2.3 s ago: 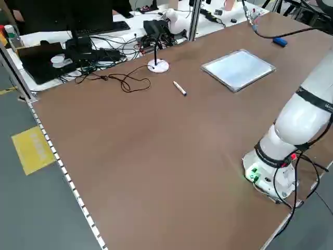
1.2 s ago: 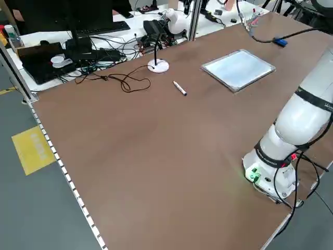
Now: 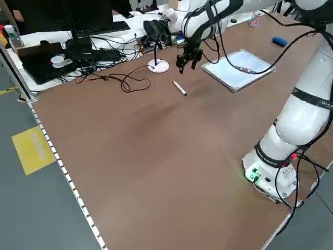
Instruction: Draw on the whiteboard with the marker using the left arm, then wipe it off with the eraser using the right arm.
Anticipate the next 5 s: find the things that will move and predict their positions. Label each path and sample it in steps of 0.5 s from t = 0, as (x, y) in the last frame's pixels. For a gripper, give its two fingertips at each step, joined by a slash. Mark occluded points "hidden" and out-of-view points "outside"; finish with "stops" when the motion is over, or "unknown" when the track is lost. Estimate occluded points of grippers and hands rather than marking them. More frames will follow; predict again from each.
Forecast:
white marker with black end: (180, 89) (180, 89) (180, 89) (180, 89) (180, 89) (180, 89) (180, 89) (186, 83) (212, 58) hidden hidden
left gripper: (182, 73)/(193, 69) (180, 82)/(191, 79) (179, 89)/(189, 85) (180, 91)/(188, 88) (180, 92)/(187, 89) (181, 92)/(186, 90) (181, 93)/(184, 91) (189, 86)/(192, 85) (216, 60)/(219, 58) (230, 50)/(233, 48) (240, 44)/(243, 43)

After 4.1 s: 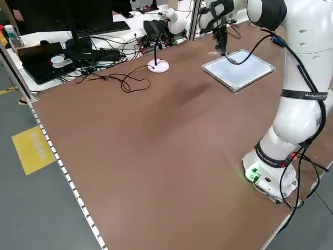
left gripper: (222, 54)/(225, 53) (232, 49)/(235, 47) (242, 43)/(245, 42) (250, 43)/(252, 42) (252, 51)/(254, 50) (252, 55)/(255, 54) (252, 58)/(255, 57) (251, 58)/(253, 57) (249, 58)/(252, 57) (247, 57)/(250, 56) (246, 57)/(248, 56)

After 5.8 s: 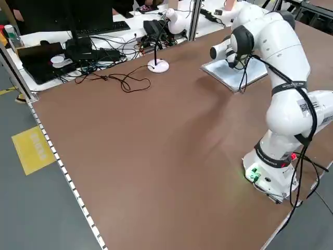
white marker with black end: hidden hidden (236, 59) (236, 54) (236, 47) (237, 39) (226, 43) (212, 49) (199, 55) (192, 67) (187, 80)
left gripper: (243, 57)/(246, 56) (240, 58)/(243, 56) (238, 58)/(240, 56) (238, 52)/(240, 50) (238, 45)/(240, 43) (238, 37)/(241, 36) (228, 42)/(230, 40) (215, 50)/(217, 48) (201, 58)/(204, 56) (194, 71)/(197, 69) (188, 85)/(192, 83)

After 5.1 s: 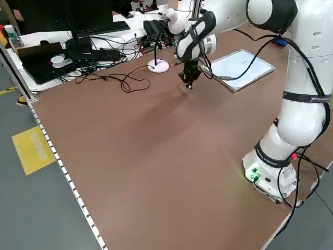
white marker with black end: (186, 83) (186, 86) (186, 88) (186, 91) stops
blue eraser: (280, 42) (280, 42) (280, 42) (280, 42) (280, 42) (280, 42) (280, 42) (279, 42) (277, 41) (270, 37) (263, 32)
left gripper: (187, 87)/(190, 86) (187, 90)/(190, 89) (187, 93)/(190, 91) (187, 95)/(191, 93) (186, 96)/(191, 93) (183, 95)/(194, 89) (179, 74)/(192, 68) (175, 47)/(190, 43) (172, 26)/(187, 23) outside outside
right gripper: outside outside outside (274, 35)/(285, 31) (274, 40)/(285, 36) (275, 42)/(285, 38) (276, 42)/(284, 39) (277, 41)/(282, 39) (276, 40)/(280, 39) (269, 36)/(273, 34) (262, 31)/(265, 30)

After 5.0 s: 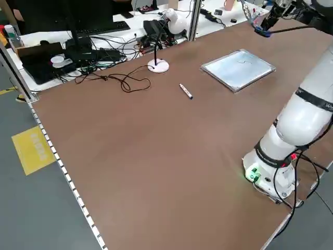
blue eraser: (263, 32) (260, 42) (256, 52) (254, 58) (254, 57) (255, 57) (255, 59) (254, 61) (251, 61) (247, 61) (244, 62)
right gripper: (262, 31)/(265, 30) (259, 41)/(262, 39) (255, 51)/(259, 49) (253, 57)/(257, 55) (253, 56)/(257, 54) (254, 56)/(258, 54) (254, 58)/(258, 56) (253, 60)/(257, 58) (249, 60)/(253, 58) (246, 60)/(249, 58) (242, 61)/(246, 59)

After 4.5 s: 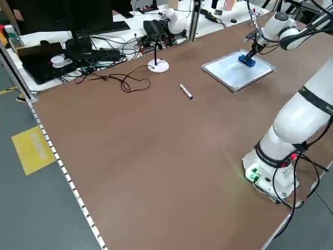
blue eraser: (247, 61) (244, 62) (244, 60) (248, 54) (253, 48) (254, 51) (254, 55) (252, 59) (249, 59) (244, 60) (241, 61)
right gripper: (246, 60)/(249, 58) (242, 61)/(246, 59) (242, 59)/(246, 57) (247, 53)/(251, 51) (252, 47)/(256, 45) (253, 50)/(256, 48) (252, 54)/(256, 52) (251, 57)/(254, 55) (248, 58)/(251, 56) (243, 59)/(246, 57) (239, 60)/(243, 58)

